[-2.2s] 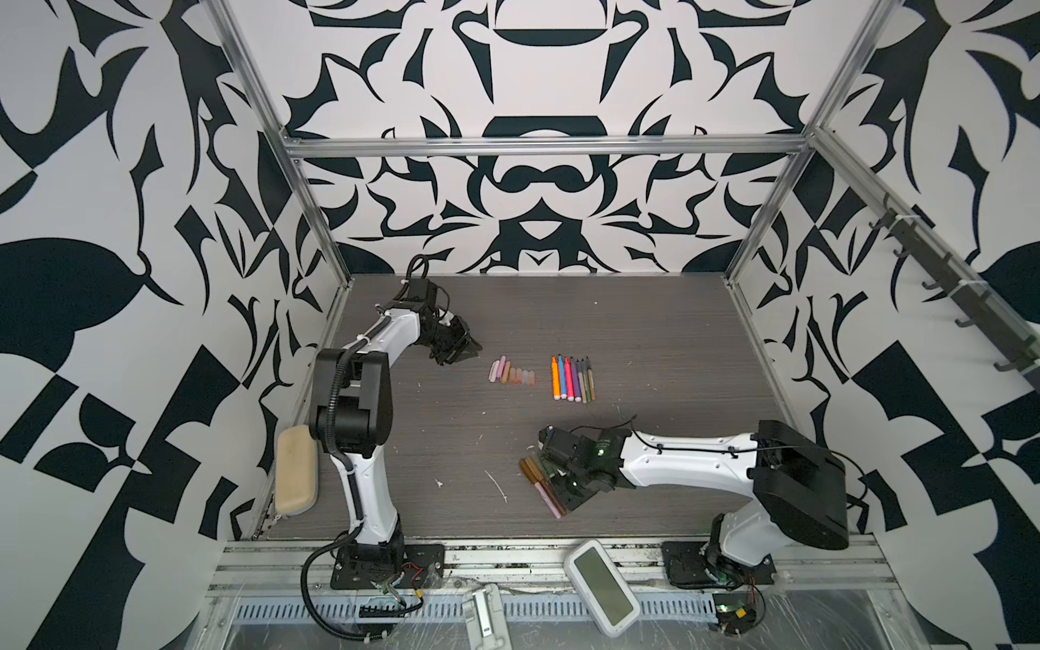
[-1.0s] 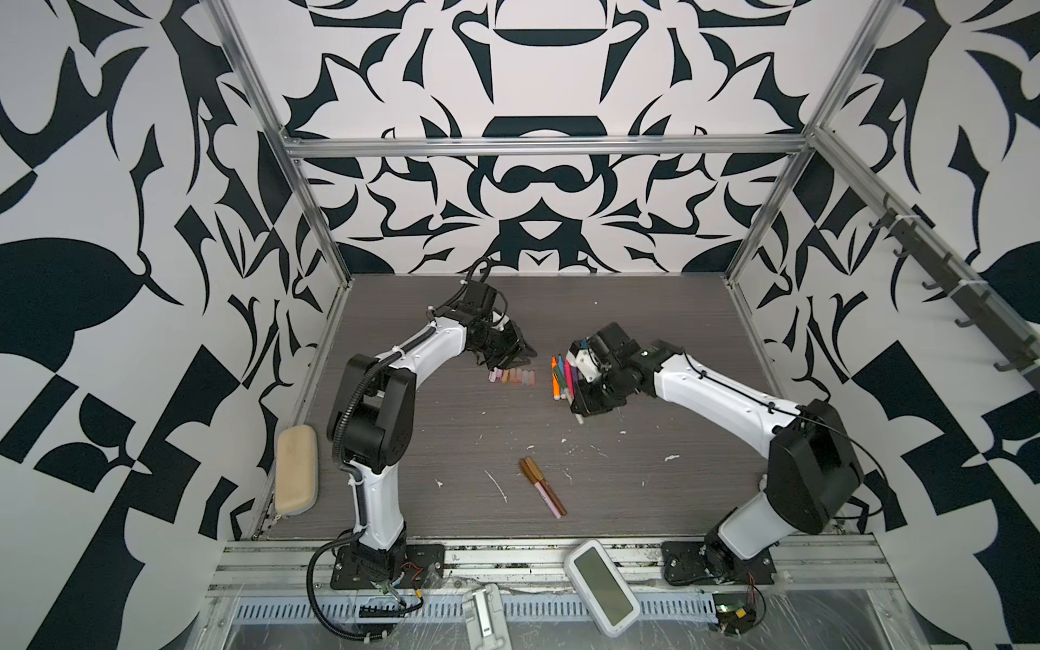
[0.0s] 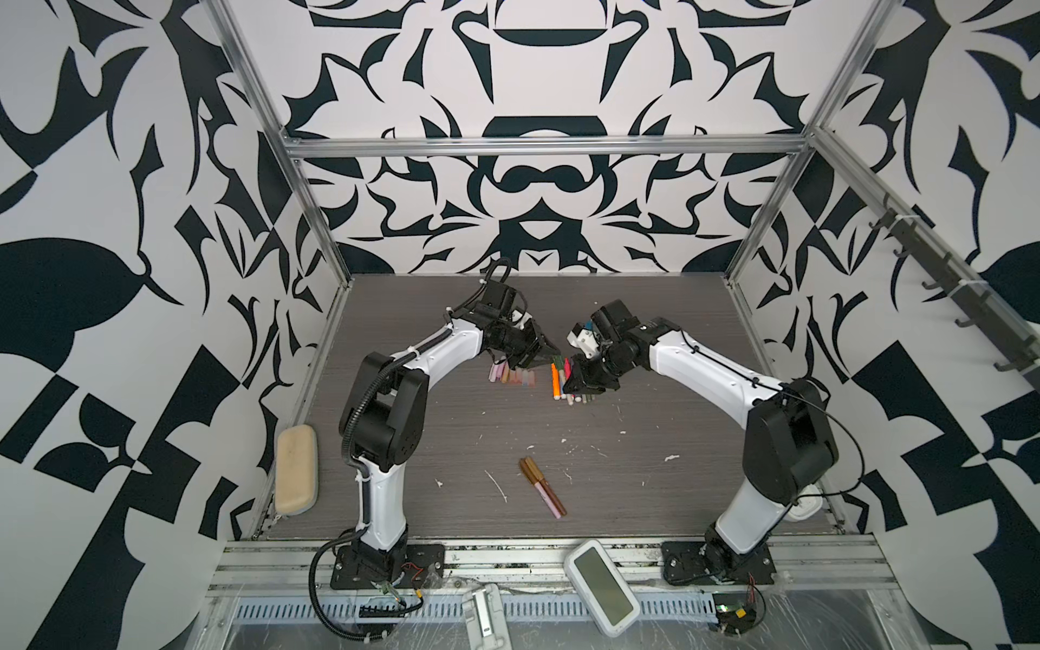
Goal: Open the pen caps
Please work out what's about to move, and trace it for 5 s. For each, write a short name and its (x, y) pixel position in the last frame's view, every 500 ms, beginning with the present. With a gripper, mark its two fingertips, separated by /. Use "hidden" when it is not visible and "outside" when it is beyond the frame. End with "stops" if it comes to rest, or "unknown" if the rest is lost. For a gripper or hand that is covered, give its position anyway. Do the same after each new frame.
beige marker with green tip: (562, 377) (564, 374) (563, 373) (567, 396) (585, 393) (582, 383) (582, 383) (601, 372) (613, 367) (610, 374) (602, 379)
green pen cap: (556, 361) (556, 359) (547, 350) (475, 319) (456, 342) (481, 363) (489, 368) stops
robot's left gripper: (555, 360)/(560, 354) (560, 363)/(562, 361) (563, 356)/(565, 353) (467, 305)/(470, 302) (462, 349)/(465, 347) (479, 370)/(482, 369) (483, 370)/(491, 368) (488, 367)/(496, 364) (487, 360)/(495, 357) (481, 351)/(489, 347) (478, 350)/(485, 345)
robot's right gripper: (565, 391)/(567, 391) (562, 384)/(565, 385) (559, 381)/(561, 381) (562, 422)/(564, 422) (577, 398)/(579, 399) (573, 389)/(575, 389) (574, 391)/(576, 392) (582, 390)/(585, 390) (608, 380)/(611, 381) (603, 381)/(606, 381) (600, 384)/(604, 386)

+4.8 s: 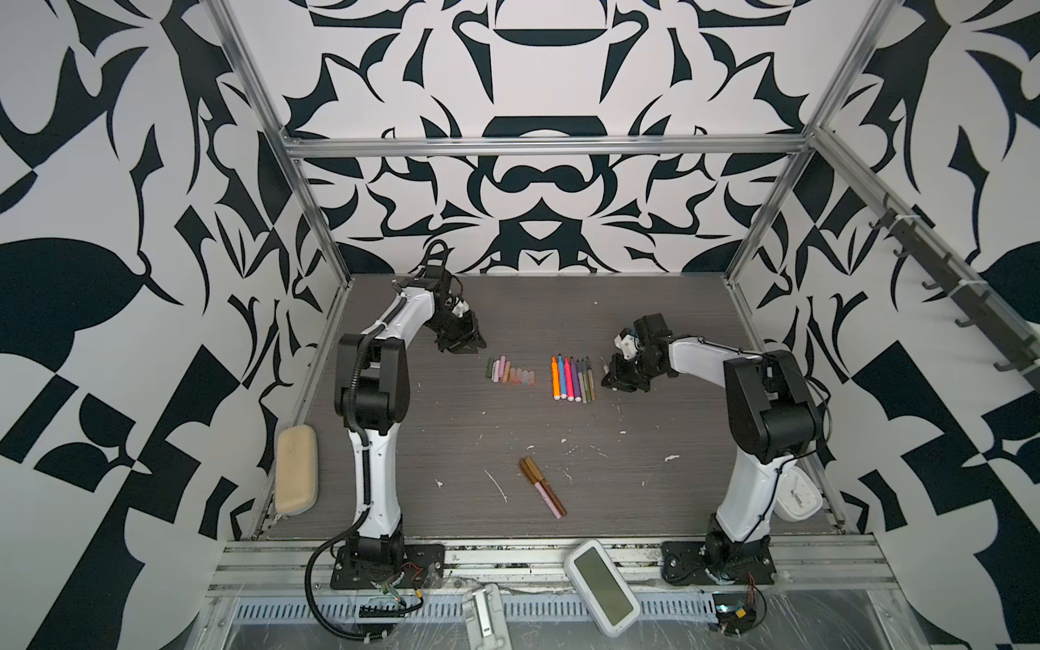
robot's left gripper: (478, 350)/(485, 346) (478, 350)/(486, 345) (480, 348)/(487, 343) (495, 336)/(496, 335) (507, 348)/(507, 347) (510, 350)/(510, 350) (509, 355)/(509, 355) (509, 357)/(509, 357) (509, 356)/(509, 356) (495, 338)/(495, 338) (489, 351)/(489, 351)

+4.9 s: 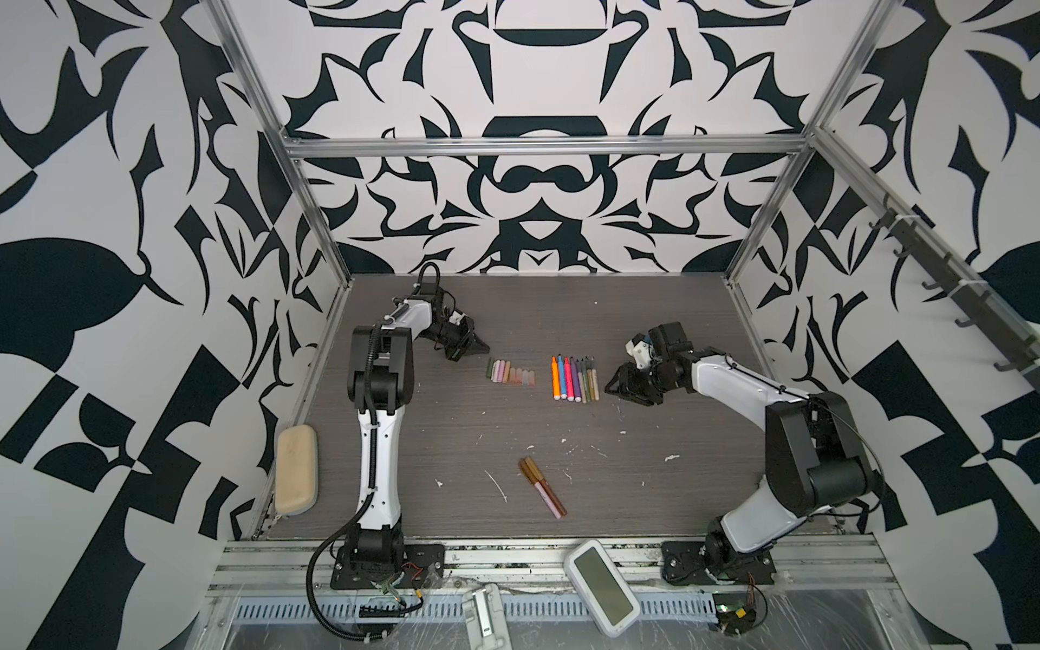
brown marker: (548, 486) (548, 486) (548, 486) (548, 486) (548, 486) (548, 486) (548, 486) (548, 486) (548, 486) (546, 484) (558, 422)
ochre pen cap: (535, 468) (535, 468) (535, 468) (535, 468) (535, 468) (535, 468) (535, 468) (535, 468) (535, 468) (533, 468) (547, 403)
robot's left gripper: (489, 350)/(489, 350) (492, 356)/(492, 356) (492, 357)/(492, 357) (474, 337)/(474, 337) (478, 372)/(478, 372) (485, 392)/(485, 392) (482, 398)/(482, 398) (482, 397)/(482, 397) (484, 398)/(484, 398) (490, 379)/(493, 375) (507, 376)/(513, 368)
robot's right gripper: (606, 390)/(619, 395) (605, 390)/(619, 396) (605, 392)/(618, 397) (548, 457)/(560, 449) (566, 500)/(576, 492) (568, 512)/(578, 504) (562, 510)/(571, 502) (566, 507)/(574, 501) (560, 501)/(567, 495) (555, 496)/(558, 494) (565, 446)/(568, 445)

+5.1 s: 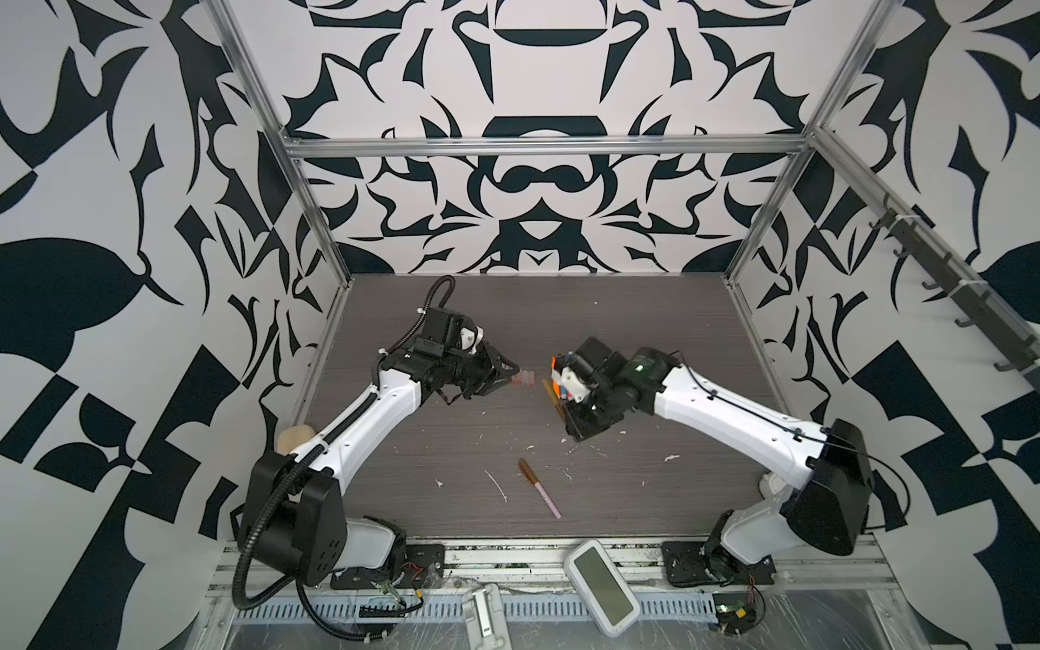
brown marker: (561, 409) (559, 403) (563, 394) (566, 383) (562, 379) (565, 380) (580, 403) (595, 426) (602, 434) stops
ochre pen cap: (549, 390) (547, 385) (551, 374) (555, 364) (551, 359) (546, 353) (519, 337) (493, 322) (482, 330) (480, 354) (481, 370)
robot's left gripper: (512, 378)/(519, 370) (546, 372)/(555, 364) (551, 355)/(560, 348) (547, 366)/(558, 359) (553, 361)/(555, 360) (557, 357)/(560, 354) (558, 353)/(561, 351) (480, 292)/(483, 289) (475, 340)/(478, 339) (478, 362)/(482, 362) (480, 371)/(486, 371)
robot's right gripper: (569, 431)/(571, 430) (561, 418)/(563, 418) (569, 411)/(572, 410) (572, 399)/(575, 399) (564, 396)/(567, 395) (561, 380)/(568, 381) (559, 381)/(560, 381) (595, 450)/(597, 451) (599, 440)/(601, 440) (596, 433)/(598, 434) (597, 431)/(599, 431)

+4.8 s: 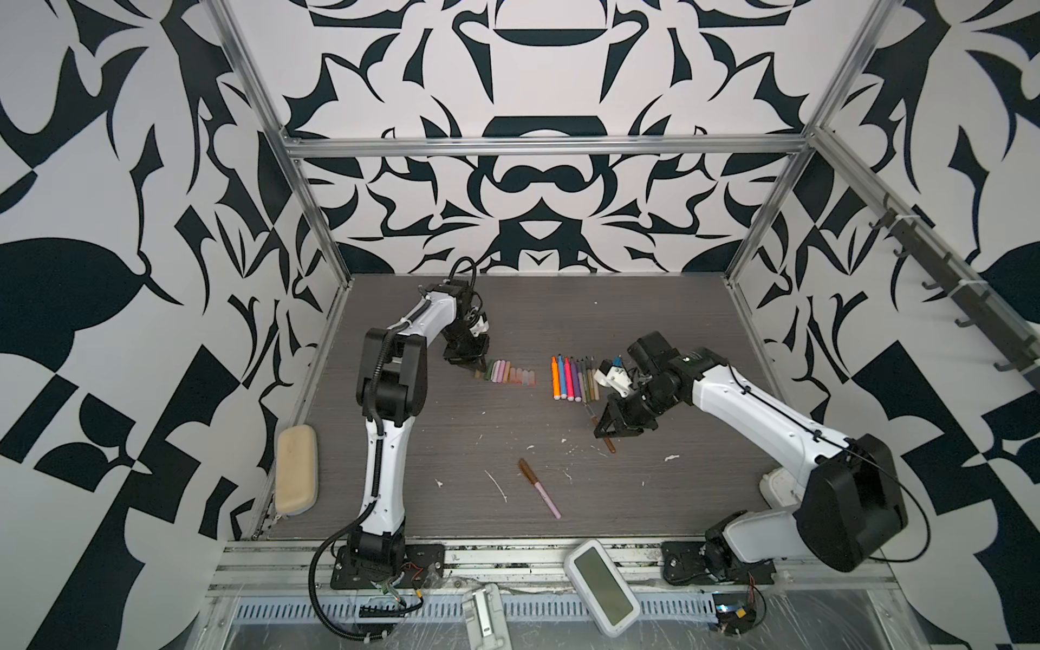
brown marker: (603, 429) (606, 426) (608, 427) (615, 397) (614, 382) (605, 380) stops
robot's left gripper: (480, 370)/(483, 370) (480, 371)/(488, 370) (479, 358)/(488, 357) (468, 350)/(471, 349) (470, 362)/(472, 360) (471, 361)/(473, 360) (471, 364)/(474, 363) (471, 366)/(474, 365) (468, 380)/(471, 377) (474, 380)/(479, 377) (476, 374)/(481, 371)
robot's right gripper: (597, 434)/(599, 434) (599, 432)/(601, 432) (600, 431)/(602, 431) (616, 397)/(618, 398) (605, 382)/(606, 383) (599, 380)/(606, 383) (596, 378)/(604, 381) (592, 377)/(600, 381) (599, 369)/(610, 374) (614, 382)/(625, 387) (616, 389)/(628, 393)

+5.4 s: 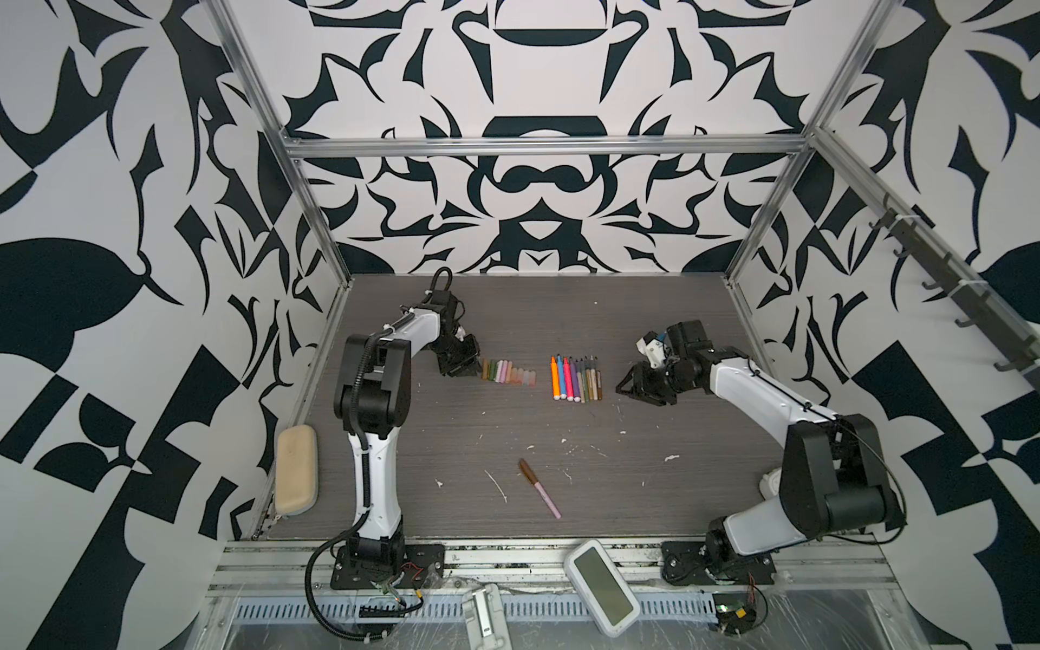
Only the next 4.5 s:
pink marker with brown cap: (540, 487) (540, 487) (540, 487) (540, 487) hidden hidden (564, 401) (549, 392) stops
robot's left gripper: (477, 374)/(482, 371) (478, 374)/(483, 371) (471, 358)/(477, 355) (456, 354)/(464, 348) (429, 345)/(437, 338) (429, 351)/(438, 342) (491, 365)/(500, 358) (518, 370)/(526, 364) (536, 372)/(543, 366) (539, 373)/(545, 369)
robot's right gripper: (617, 390)/(628, 394) (618, 395)/(630, 399) (595, 420)/(606, 420) (553, 501)/(563, 492) (552, 509)/(559, 504) (555, 499)/(557, 497) (572, 423)/(574, 423) (558, 411)/(559, 411) stops

